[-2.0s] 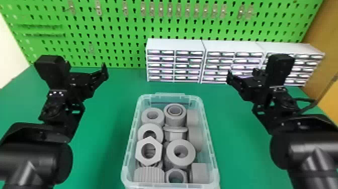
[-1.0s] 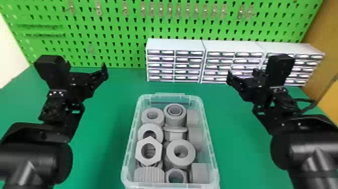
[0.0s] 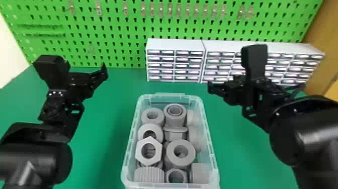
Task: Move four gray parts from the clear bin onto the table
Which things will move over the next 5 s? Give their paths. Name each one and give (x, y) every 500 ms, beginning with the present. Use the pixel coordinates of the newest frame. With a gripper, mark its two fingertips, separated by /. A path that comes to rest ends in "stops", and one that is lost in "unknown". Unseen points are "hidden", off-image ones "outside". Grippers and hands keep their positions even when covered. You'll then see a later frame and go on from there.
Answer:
robot's right gripper: (211, 80)/(234, 75) (202, 95)/(224, 89) (202, 102)/(223, 95) (195, 107)/(216, 101) (194, 110)/(213, 103) (193, 110)/(213, 103) (187, 109)/(205, 101) (185, 106)/(201, 97) (180, 107)/(195, 97) stops

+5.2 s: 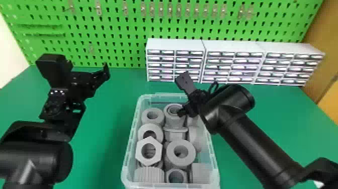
robot's right gripper: (180, 109)/(194, 99) (178, 112)/(192, 101) (163, 109)/(177, 97) (164, 107)/(178, 96) (162, 116)/(177, 105) (164, 119)/(179, 108) (167, 119)/(181, 107) (165, 121)/(178, 109) (164, 123)/(177, 110) (164, 124)/(177, 111) (166, 122)/(175, 114)

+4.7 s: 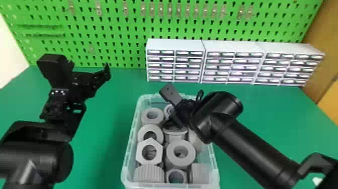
gray bearing: (175, 115) (175, 115) (176, 115) (176, 111) (178, 101) (180, 91) (194, 87) (214, 89) (231, 102) (245, 120) (251, 137)
robot's left gripper: (77, 61)/(109, 64) (76, 62)/(108, 64) (76, 62)/(109, 65) (77, 63)/(109, 65) (77, 64)/(109, 67) (77, 64)/(108, 67) (76, 65)/(108, 67) (77, 65)/(109, 67) (80, 65)/(112, 68) (82, 65)/(114, 67) (83, 65)/(114, 68)
robot's right gripper: (165, 124)/(177, 112) (167, 123)/(174, 115) (168, 121)/(173, 116) (167, 117)/(172, 112) (167, 105)/(171, 100) (170, 94)/(175, 90) (182, 89)/(188, 85) (204, 91)/(210, 88) (226, 103)/(233, 101) (240, 118)/(247, 117) (239, 134)/(246, 133)

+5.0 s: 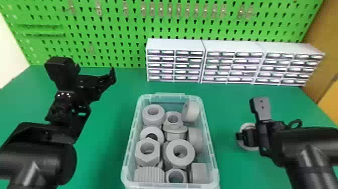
gray bearing: (251, 137) (251, 144) (250, 146) (250, 147) stops
robot's left gripper: (83, 65)/(114, 68) (83, 65)/(114, 69) (83, 65)/(114, 69) (83, 65)/(115, 69) (83, 65)/(114, 69) (83, 66)/(114, 69) (82, 66)/(113, 69) (82, 66)/(114, 69) (77, 64)/(109, 67) (72, 62)/(104, 62) (74, 61)/(105, 61)
robot's right gripper: (239, 134)/(246, 133) (238, 141)/(245, 141) (238, 143)/(245, 142) (238, 143)/(247, 142) (236, 140)/(248, 139) (233, 113)/(249, 110) (216, 99)/(231, 94) (194, 105)/(208, 98) (176, 115)/(189, 105) (171, 123)/(183, 112) (175, 128)/(187, 117)

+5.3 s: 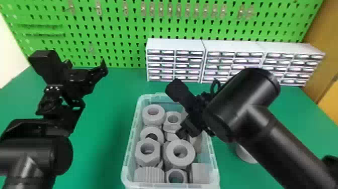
robot's left gripper: (75, 61)/(106, 60) (75, 62)/(106, 62) (77, 64)/(107, 64) (78, 65)/(108, 65) (77, 66)/(108, 66) (78, 66)/(109, 66) stops
robot's right gripper: (179, 132)/(190, 120) (180, 127)/(192, 115) (189, 124)/(202, 113) (199, 125)/(213, 114) (207, 131)/(221, 119) (207, 137)/(221, 126) (207, 137)/(220, 126) (207, 137)/(220, 125) (206, 135)/(219, 124) (202, 129)/(216, 118) (197, 130)/(210, 119)

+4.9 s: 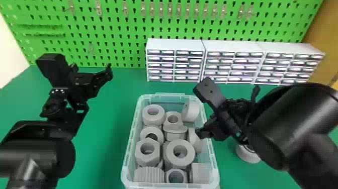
robot's right gripper: (198, 130)/(210, 118) (194, 132)/(206, 120) (192, 137)/(203, 125) (190, 144)/(201, 131) (187, 148)/(197, 135) (184, 148)/(192, 135) (187, 140)/(195, 126) (184, 142)/(191, 128) (179, 143)/(187, 129) (179, 147)/(186, 133) (178, 149)/(185, 135)

